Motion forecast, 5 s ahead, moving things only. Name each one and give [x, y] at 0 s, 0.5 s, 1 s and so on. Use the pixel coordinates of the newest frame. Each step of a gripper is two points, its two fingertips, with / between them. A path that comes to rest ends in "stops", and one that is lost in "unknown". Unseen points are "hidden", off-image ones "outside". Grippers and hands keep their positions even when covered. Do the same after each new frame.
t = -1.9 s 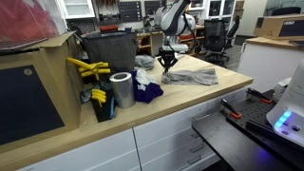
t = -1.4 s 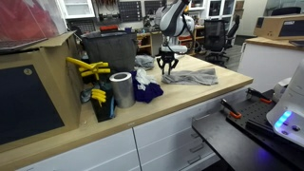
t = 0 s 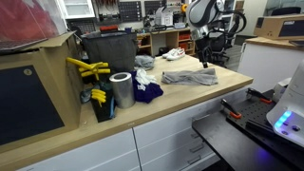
gripper: [210, 63]/[206, 68] [213, 65]/[210, 70] [214, 66]/[210, 71] [215, 66]/[210, 71] [215, 67]/[211, 72] [211, 74]/[208, 80] [205, 82]/[204, 90] [201, 79]/[200, 86] [199, 82]/[198, 85] [197, 82]/[197, 82] [200, 83]/[200, 83]

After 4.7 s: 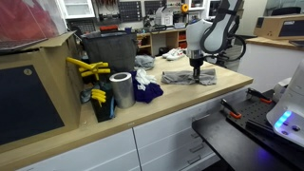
grey cloth: [190, 77] [192, 77] [197, 78] stops
gripper: [197, 82]/[197, 82] [203, 83]/[203, 83] [214, 74]/[214, 75] [213, 67]/[218, 71] [215, 66]/[220, 71] [214, 69]/[216, 74] [209, 68]/[209, 74] [207, 68]/[203, 74] [201, 71]/[195, 76] [191, 73]/[186, 76] [181, 75]/[179, 76]

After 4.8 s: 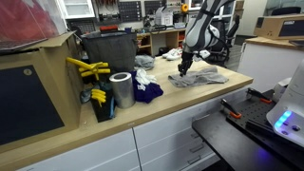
grey cloth: [198, 78] [198, 78] [196, 78] [190, 77] [187, 77] [184, 77] stops
gripper: [184, 74]/[181, 76] [179, 78]/[179, 78] [177, 78]/[177, 78] [171, 77]/[170, 77] [164, 77]/[163, 77] [167, 76]/[163, 79] [175, 68]/[169, 72] [181, 61]/[177, 65] [189, 61]/[186, 65] [195, 65]/[194, 70] [194, 63]/[192, 68]

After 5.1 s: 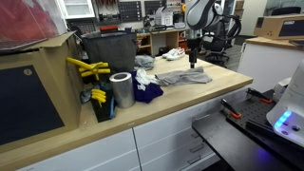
gripper: [195, 63]/[192, 68] [192, 62]/[190, 67] [189, 63]/[187, 69] [190, 65]/[187, 71] [194, 66]/[191, 72] [196, 69]/[194, 74] [200, 71]/[197, 76] [207, 73]/[206, 79] [208, 79]/[208, 84] [206, 82]/[206, 84] [205, 82]/[205, 82]

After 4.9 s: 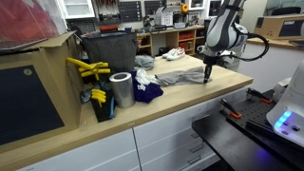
gripper: [205, 82]/[205, 82] [202, 81]/[202, 81] [204, 78]/[204, 81] [206, 78]/[206, 82] [205, 81]/[205, 82] [200, 80]/[200, 80] [197, 75]/[197, 75] [201, 68]/[201, 68] [208, 67]/[208, 67] [211, 69]/[212, 69] [215, 69]/[215, 70]

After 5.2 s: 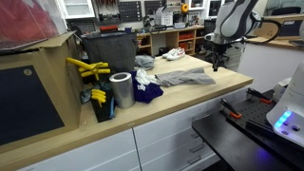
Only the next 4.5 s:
gripper: [214, 68]/[215, 71] [204, 63]/[203, 69] [199, 65]/[194, 71] [198, 68]/[189, 72] [192, 69]/[185, 71] [185, 69]/[184, 70] [183, 72]/[183, 72] [182, 72]/[182, 72] [185, 68]/[185, 68] [187, 66]/[185, 67]

